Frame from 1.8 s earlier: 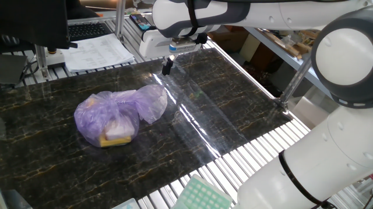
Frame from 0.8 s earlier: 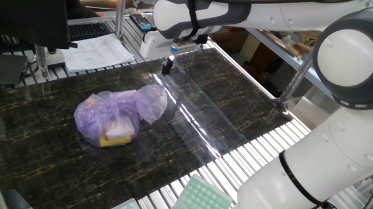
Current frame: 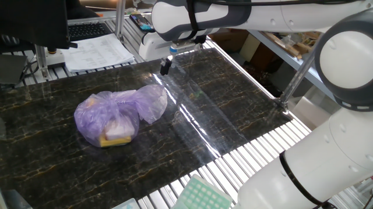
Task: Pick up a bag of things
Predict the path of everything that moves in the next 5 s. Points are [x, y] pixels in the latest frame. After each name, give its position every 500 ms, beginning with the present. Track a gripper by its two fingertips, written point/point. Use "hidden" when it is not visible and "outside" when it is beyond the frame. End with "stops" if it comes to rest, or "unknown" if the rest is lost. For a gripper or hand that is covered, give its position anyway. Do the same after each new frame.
robot gripper: [162, 74]/[166, 75] [159, 75]/[162, 76] [153, 77]/[156, 78] [146, 81]/[150, 81] [142, 82]/[146, 82] [138, 81]/[141, 81] [131, 80]/[135, 80] [131, 80]/[135, 81] [129, 81]/[132, 81] [123, 85]/[126, 85] [118, 90]/[121, 90]

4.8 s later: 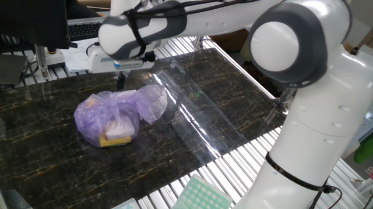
robot gripper: [118, 89]/[122, 89] [117, 91]/[121, 91] [114, 92]/[122, 92] [108, 93]/[126, 92] [104, 93]/[129, 92] [101, 95]/[130, 94] [99, 98]/[128, 97] [97, 101]/[126, 102] [97, 103]/[125, 106] [97, 104]/[124, 108] [97, 105]/[124, 109]

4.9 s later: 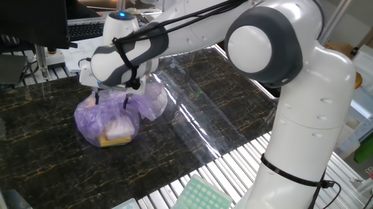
robot gripper: [97, 105]/[124, 109] [97, 106]/[125, 112] [98, 106]/[125, 111] [98, 106]/[125, 112] [98, 106]/[125, 111] [100, 106]/[123, 111] [101, 107]/[121, 111] [108, 108]/[114, 109] [109, 107]/[113, 109] [111, 98]/[115, 98] [111, 92]/[115, 93]

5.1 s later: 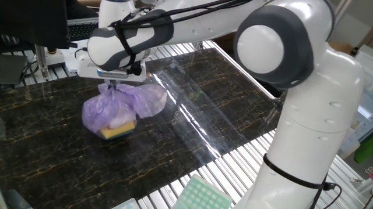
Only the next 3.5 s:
purple plastic bag of items: [120, 108] [121, 103] [121, 99] [119, 95] stops
robot gripper: [111, 91]/[115, 92] [111, 84]/[114, 85] [110, 79]/[114, 80] [109, 75]/[112, 75] stops

